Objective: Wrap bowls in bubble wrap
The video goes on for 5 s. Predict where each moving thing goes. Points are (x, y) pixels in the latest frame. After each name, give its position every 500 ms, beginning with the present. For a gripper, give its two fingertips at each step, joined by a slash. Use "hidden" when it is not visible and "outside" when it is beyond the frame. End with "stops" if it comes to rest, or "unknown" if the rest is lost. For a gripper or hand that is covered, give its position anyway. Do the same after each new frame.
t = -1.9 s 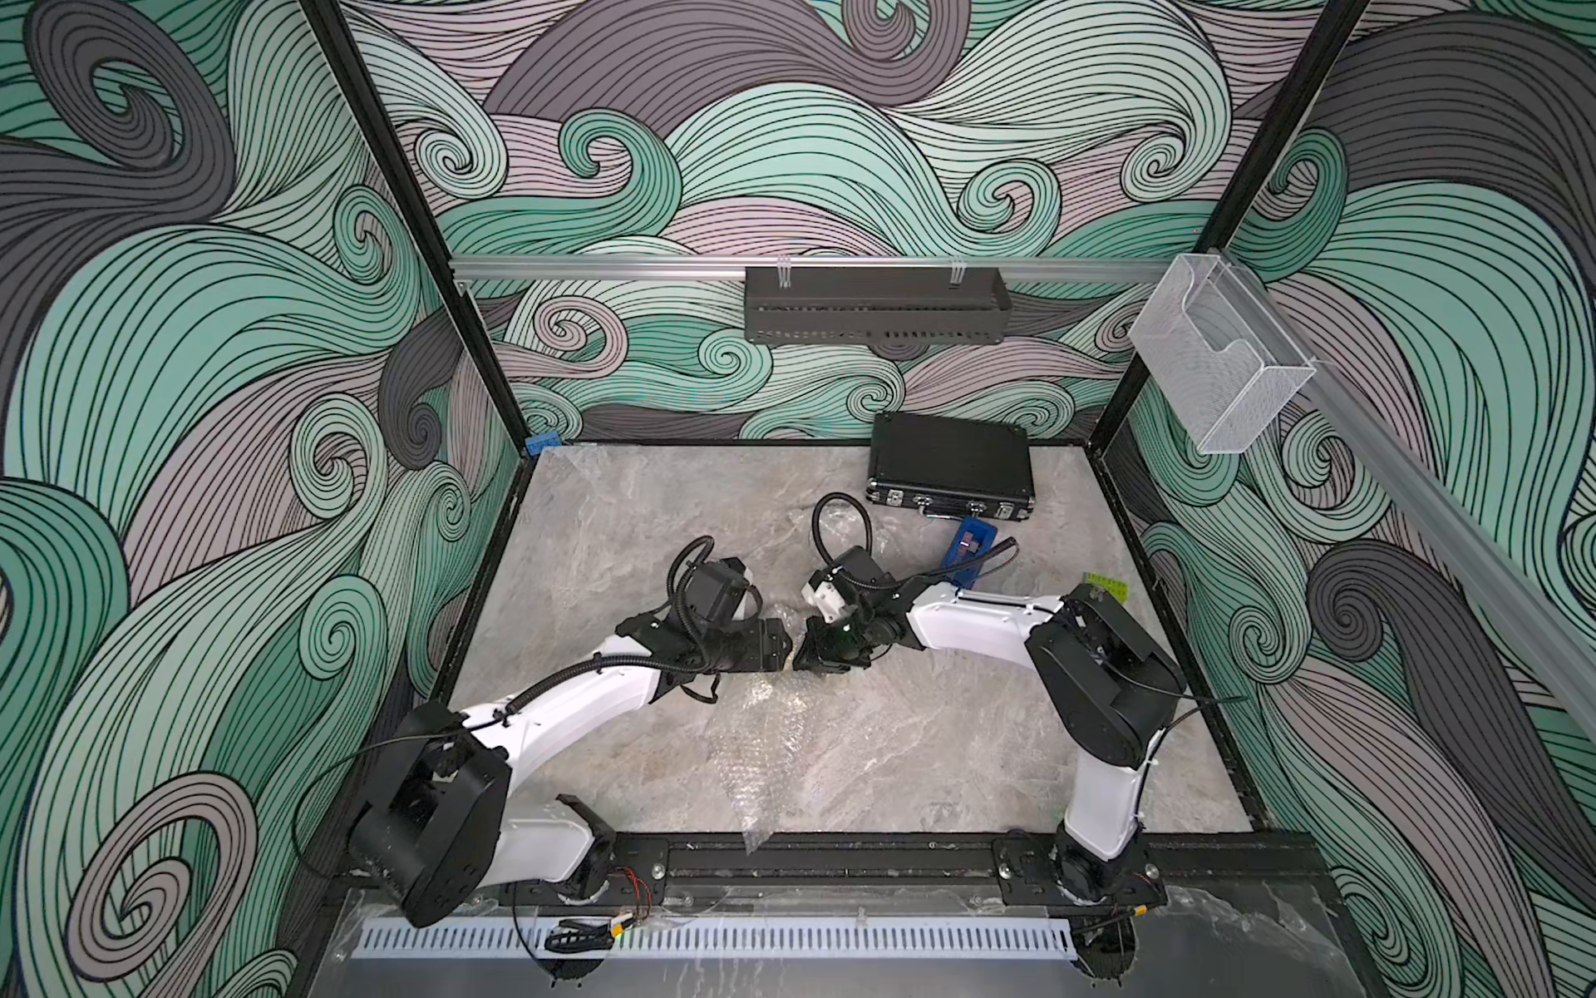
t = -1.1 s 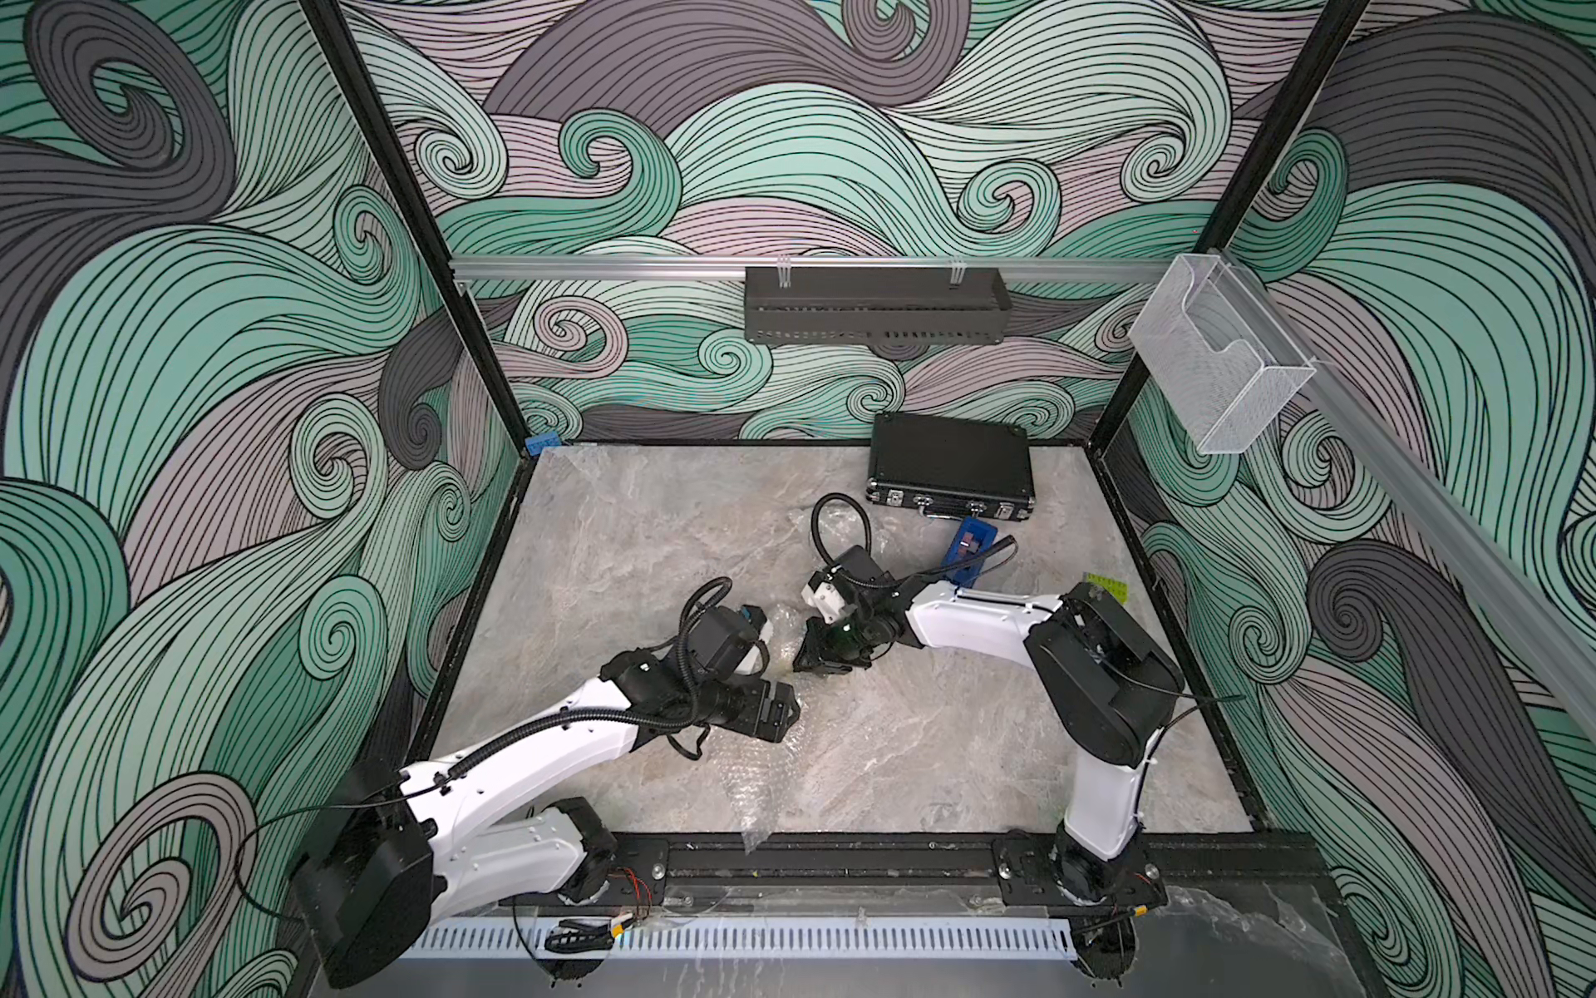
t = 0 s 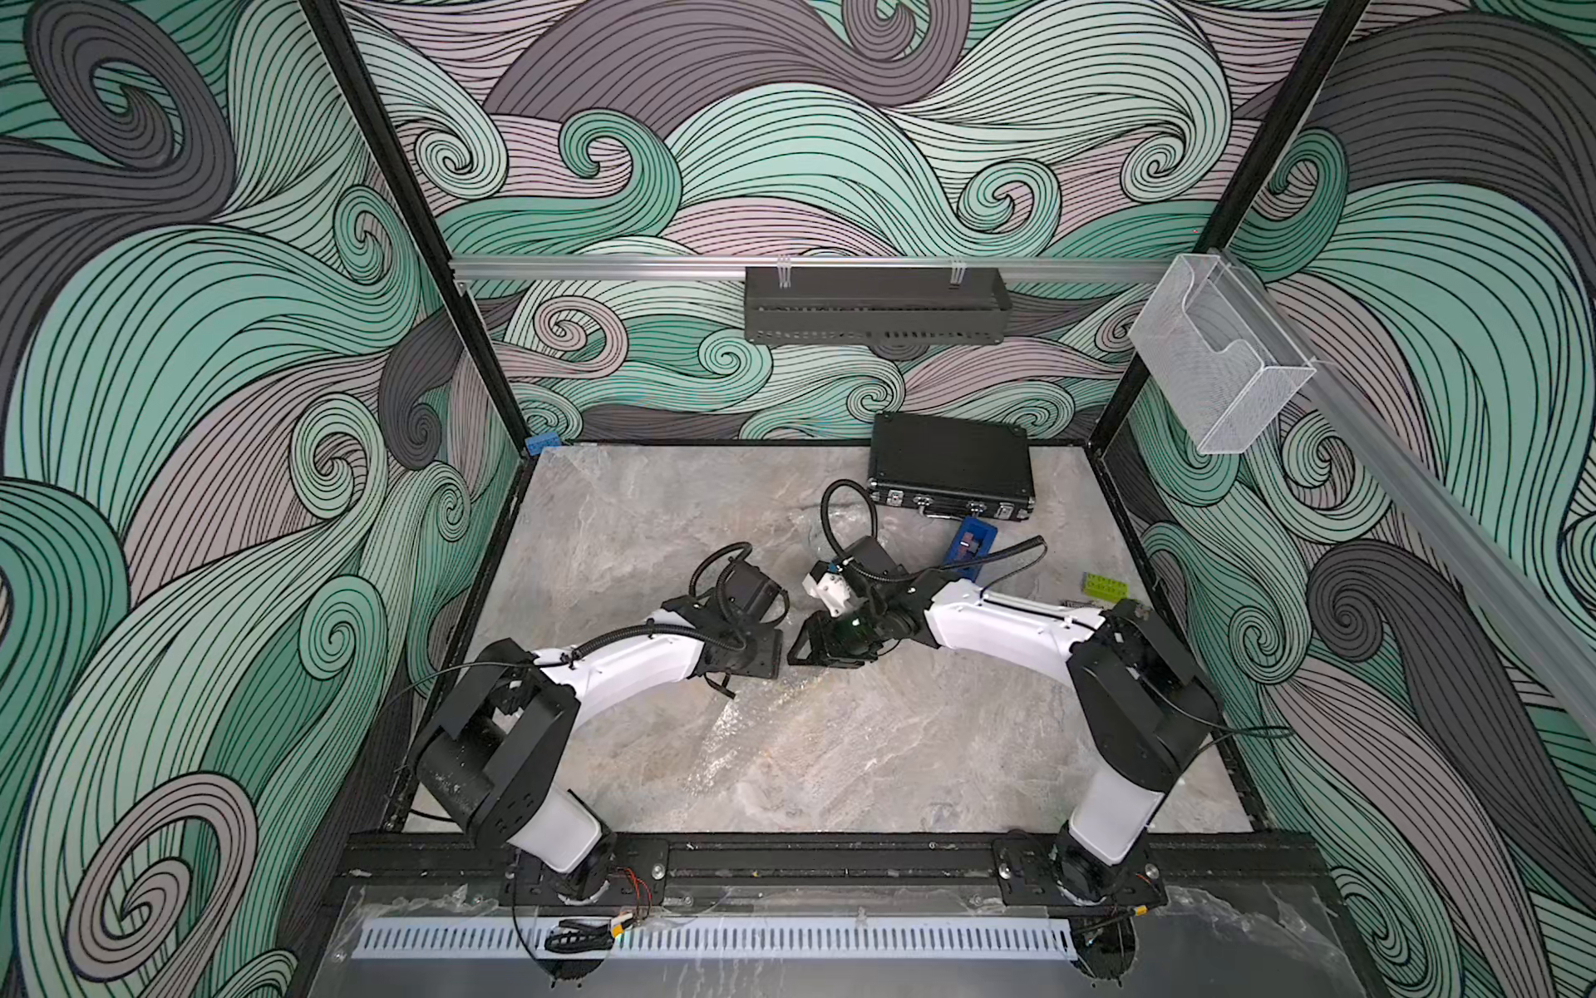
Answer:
clear bubble wrap sheet: (771, 686) (768, 686) (768, 686) (768, 686) (768, 685) (773, 676) (786, 659) (794, 643) stops
robot's left gripper: (735, 654)/(775, 657) (739, 655)/(774, 657) (741, 655)/(773, 657) (705, 672)/(761, 670) (690, 769)/(738, 751) (721, 769)/(728, 766) (763, 669)/(765, 669) (780, 639)/(782, 639) stops

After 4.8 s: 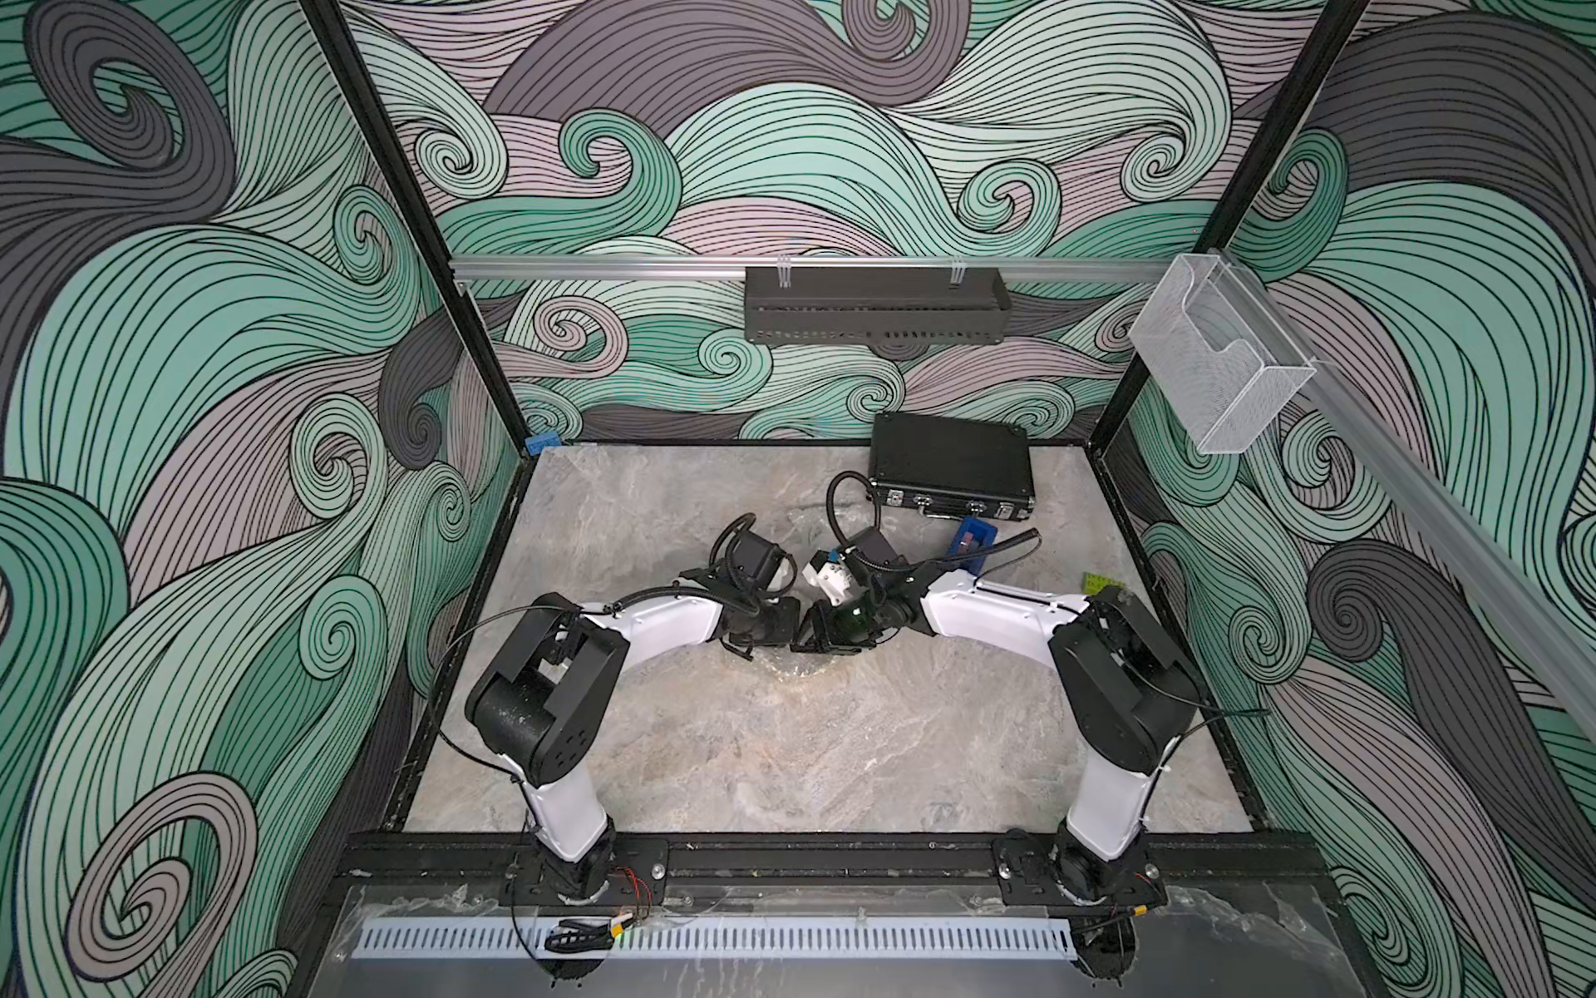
robot's left gripper: (790, 633)/(792, 633) (769, 626)/(786, 625) (735, 641)/(783, 637) (744, 635)/(788, 632) (745, 634)/(788, 632) (745, 620)/(794, 618) stops
robot's right gripper: (793, 646)/(806, 647) (804, 649)/(811, 649) (804, 648)/(811, 648) (808, 626)/(817, 626) (798, 628)/(800, 628) (812, 629)/(814, 629) (812, 627)/(813, 627) (816, 620)/(829, 621) (936, 574)/(954, 584) (950, 553)/(962, 567) (944, 554)/(954, 567)

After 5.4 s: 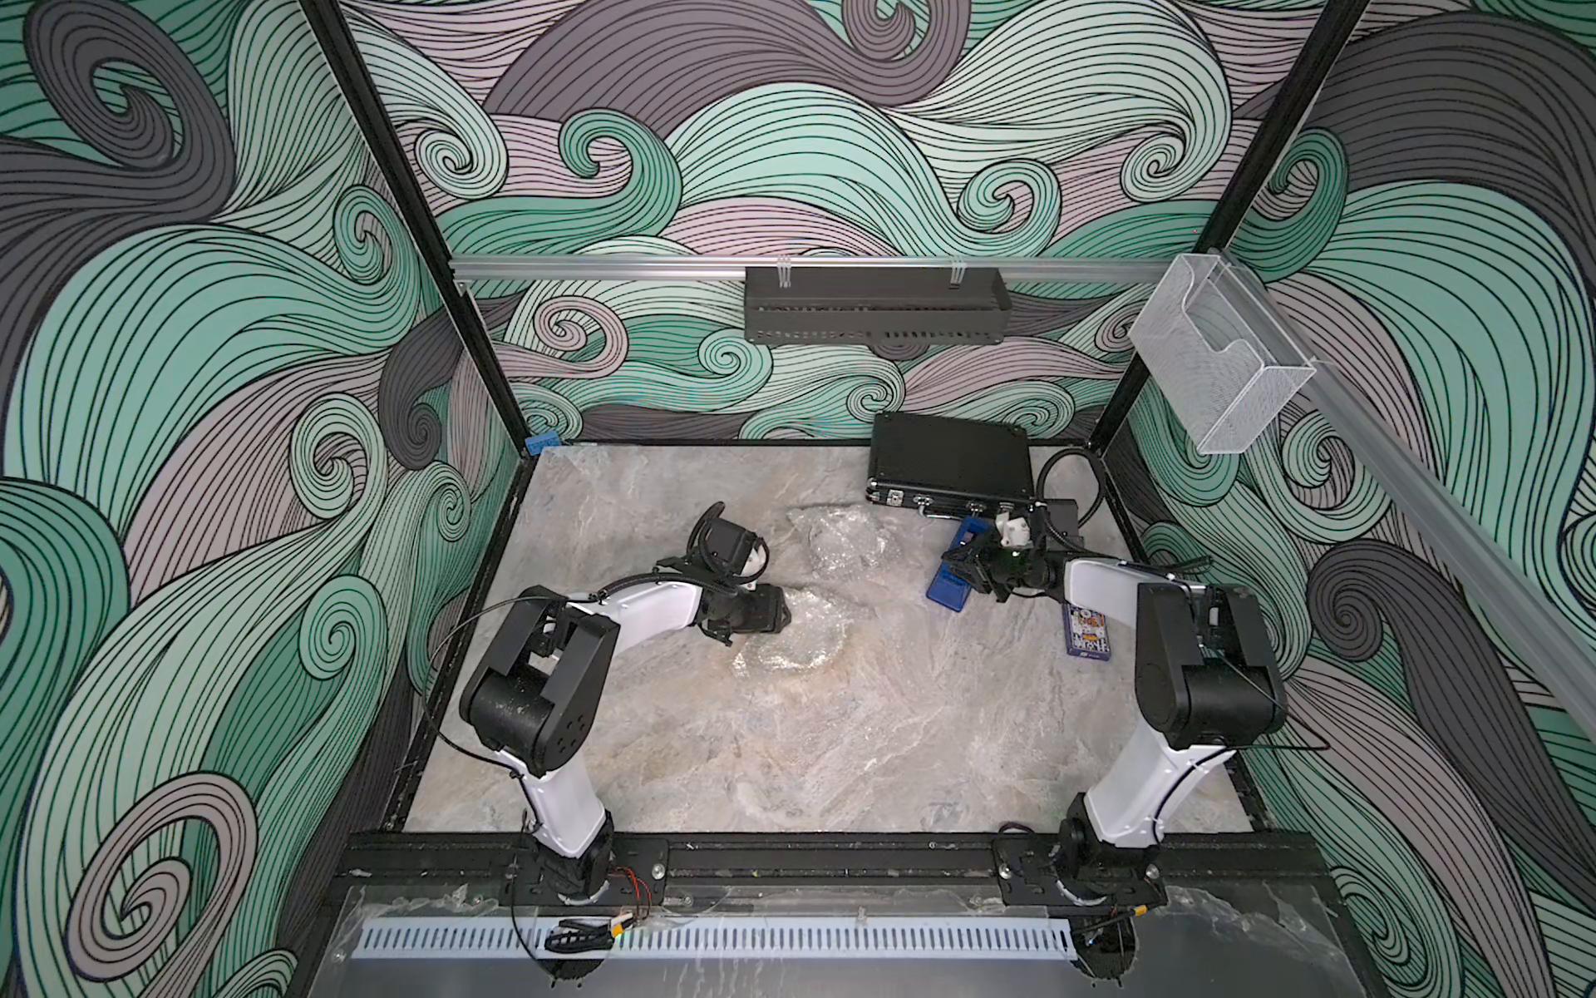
robot's right gripper: (943, 556)/(948, 565) (949, 563)/(949, 563) (955, 552)/(955, 552) (937, 599)/(937, 599) (938, 615)/(938, 615) (941, 640)/(941, 640) (920, 600)/(920, 600) (804, 610)/(804, 610) (800, 634)/(800, 634) stops

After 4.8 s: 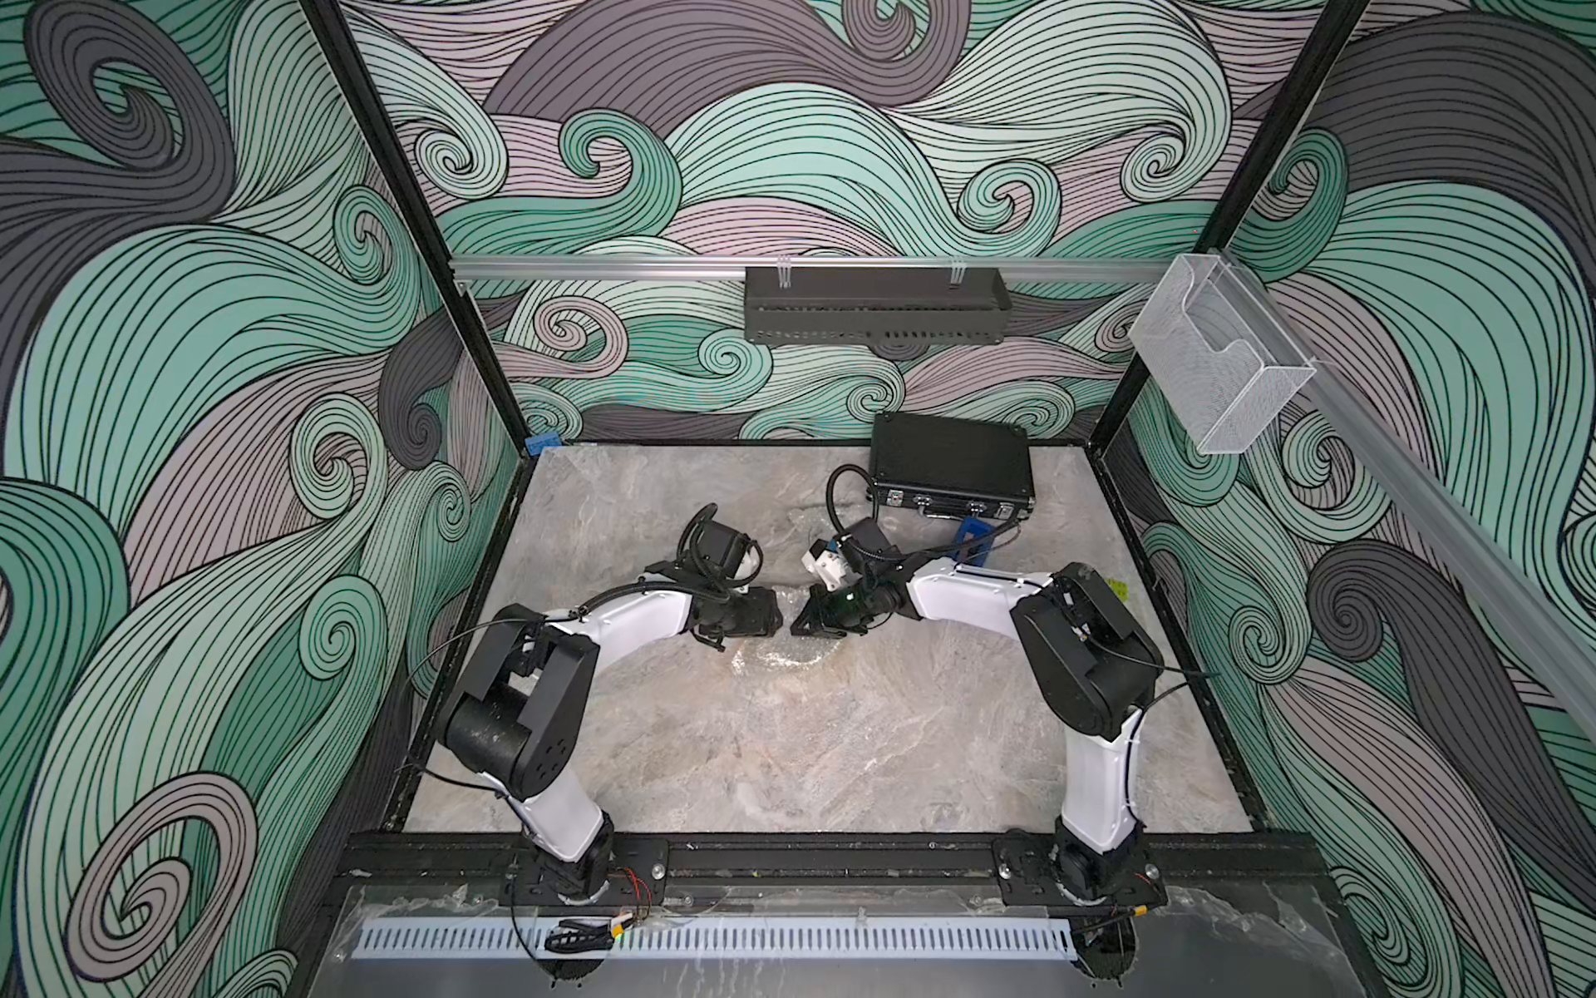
robot's left gripper: (745, 623)/(780, 621) (740, 618)/(789, 622) (749, 602)/(790, 608) (759, 610)/(796, 614) (771, 604)/(795, 606) stops

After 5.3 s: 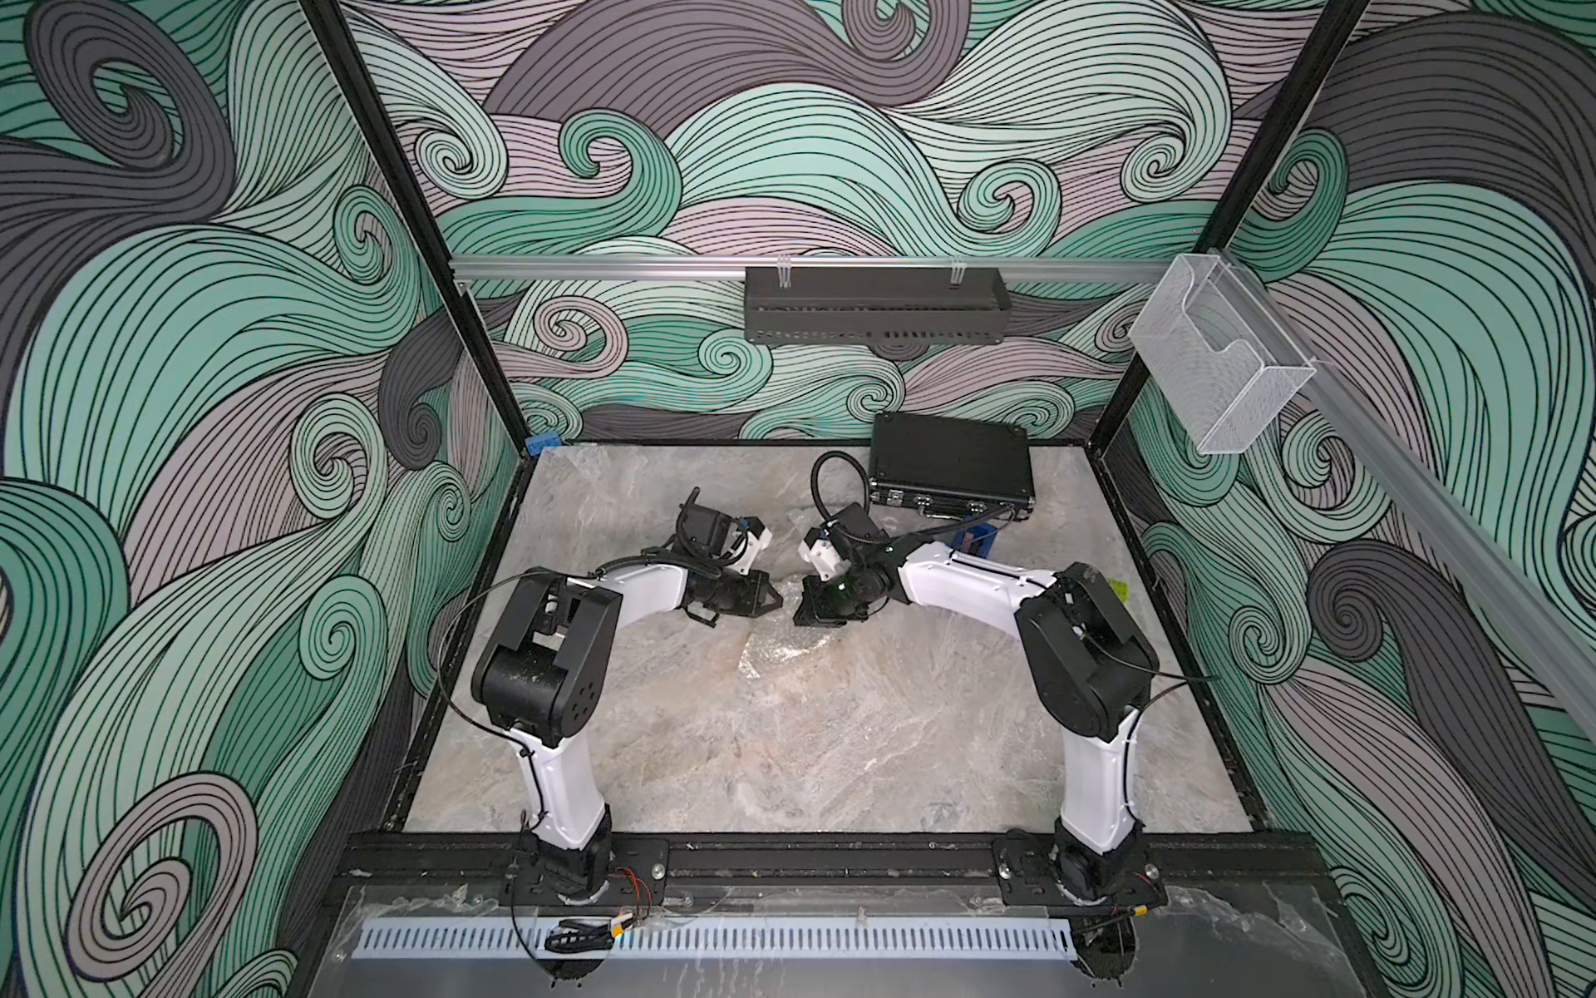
clear bubble wrap sheet: (790, 619) (790, 619) (784, 609) (767, 577) (757, 563) stops
small pale bowl: (793, 614) (793, 614) (786, 604) (768, 572) (757, 558) stops
robot's left gripper: (774, 602)/(779, 602) (775, 603)/(780, 603) (768, 600)/(773, 600) (738, 556)/(744, 555) (728, 554)/(733, 553) (703, 563)/(733, 554) (624, 549)/(678, 529) (555, 608)/(620, 589) (571, 593)/(630, 584) stops
robot's right gripper: (798, 620)/(798, 620) (793, 604)/(793, 604) (798, 602)/(805, 602) (846, 602)/(853, 602) (847, 604)/(854, 605) (848, 602)/(855, 603) (897, 583)/(921, 585) (973, 601)/(1037, 600) (1007, 582)/(1064, 590) (995, 569)/(1054, 573) (995, 570)/(1053, 573)

